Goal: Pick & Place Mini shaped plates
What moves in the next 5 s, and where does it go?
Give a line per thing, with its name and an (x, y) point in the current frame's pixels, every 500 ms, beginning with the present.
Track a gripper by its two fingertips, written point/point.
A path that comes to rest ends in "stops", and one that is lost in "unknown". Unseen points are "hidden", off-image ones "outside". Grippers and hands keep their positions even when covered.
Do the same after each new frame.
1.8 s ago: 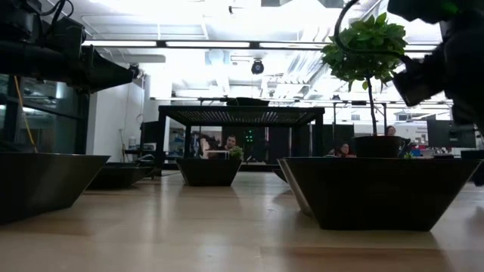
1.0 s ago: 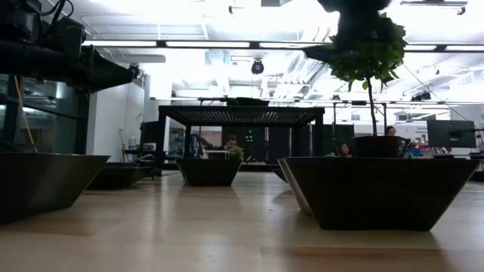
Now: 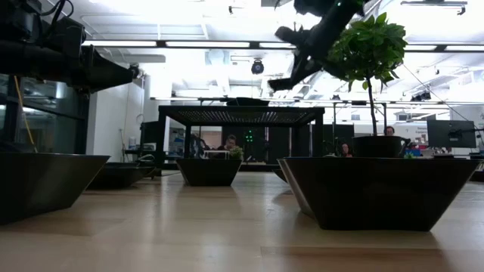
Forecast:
small black shallow plate: (281, 85) (286, 93) (289, 97) (287, 100) (286, 102) (286, 102) hidden hidden hidden hidden hidden
robot's right gripper: (290, 85)/(290, 85) (297, 95)/(298, 95) (296, 96)/(297, 97) (292, 101)/(292, 101) (295, 102)/(295, 103) (295, 102)/(296, 103) (292, 101)/(297, 104) (289, 98)/(295, 102) (294, 86)/(298, 90) (324, 82)/(325, 84) (354, 112)/(350, 111)

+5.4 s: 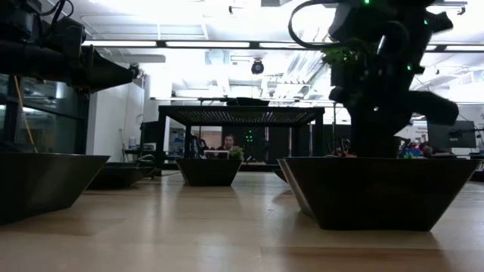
robot's right gripper: (360, 158)/(353, 155) (339, 163)/(333, 159) (335, 166)/(328, 160) (334, 175)/(327, 169) (334, 179)/(327, 173) (332, 180)/(324, 174) (331, 181)/(324, 175) (328, 179)/(328, 179) (329, 177)/(329, 177) (325, 166)/(325, 166) (321, 127)/(321, 127)

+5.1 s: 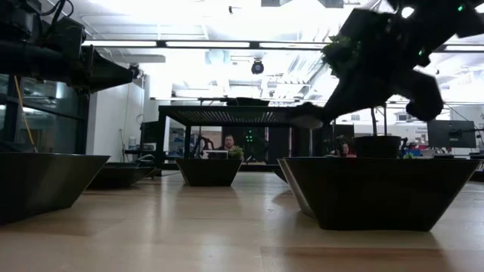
small black square plate: (307, 116) (294, 71) (290, 55) (289, 81) (285, 98) (284, 100) (286, 103) (286, 103) hidden hidden hidden
robot's right gripper: (322, 117)/(322, 117) (303, 66)/(303, 66) (299, 52)/(299, 52) (298, 81)/(298, 81) (289, 100)/(289, 100) (289, 100)/(289, 100) (292, 102)/(292, 102) (292, 102)/(292, 102) (289, 101)/(289, 100) (290, 101)/(290, 99) (297, 84)/(298, 83)

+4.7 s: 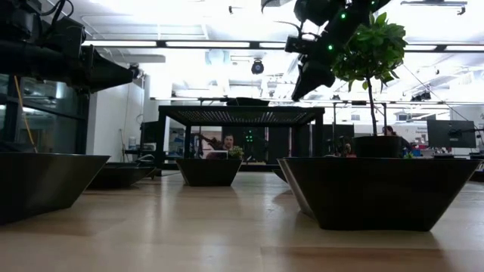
robot's right gripper: (292, 99)/(292, 98) (310, 78)/(311, 78) (360, 69)/(360, 75) (399, 47)/(399, 54) outside outside outside outside outside outside outside

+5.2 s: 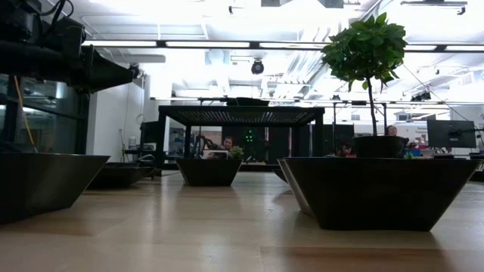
small black teardrop plate: hidden hidden hidden hidden hidden hidden (475, 110) (462, 110) (422, 97) (332, 58) (262, 70)
robot's left gripper: (130, 80)/(131, 76) (130, 80)/(131, 76) (130, 80)/(131, 76) (130, 80)/(131, 76) (130, 80)/(131, 76) (130, 80)/(131, 76) (130, 80)/(131, 76) (130, 80)/(131, 76) (130, 64)/(126, 62) (131, 82)/(126, 82) (139, 62)/(135, 63)
robot's right gripper: outside outside outside outside outside outside outside (470, 101)/(470, 101) (432, 93)/(432, 94) (346, 53)/(346, 53) (280, 59)/(280, 59)

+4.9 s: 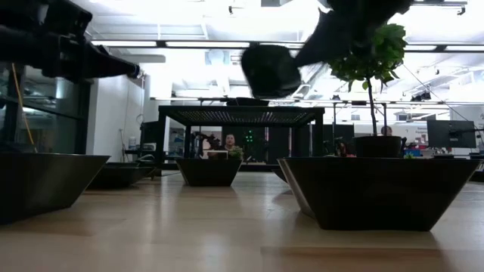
small black teardrop plate: (271, 71) (227, 63) (224, 63) (221, 63) (218, 65) (213, 61) (209, 59) (206, 60) (203, 62) (201, 66) (197, 71)
robot's left gripper: (138, 66)/(134, 67) (139, 56)/(136, 60) (154, 34)/(155, 36) (183, 49)/(187, 51) (191, 51)/(195, 52) (190, 51)/(194, 52) (190, 51)/(194, 52) (190, 52)/(191, 52) (192, 52)/(192, 52) (193, 54)/(193, 54) (185, 78)/(185, 78)
robot's right gripper: (293, 65)/(293, 65) (252, 51)/(252, 51) (252, 36)/(252, 36) (244, 45)/(244, 45) (241, 49)/(241, 49) (237, 48)/(237, 48) (232, 43)/(232, 43) (230, 45)/(230, 45) (216, 49)/(225, 48) (245, 11)/(263, 9) outside

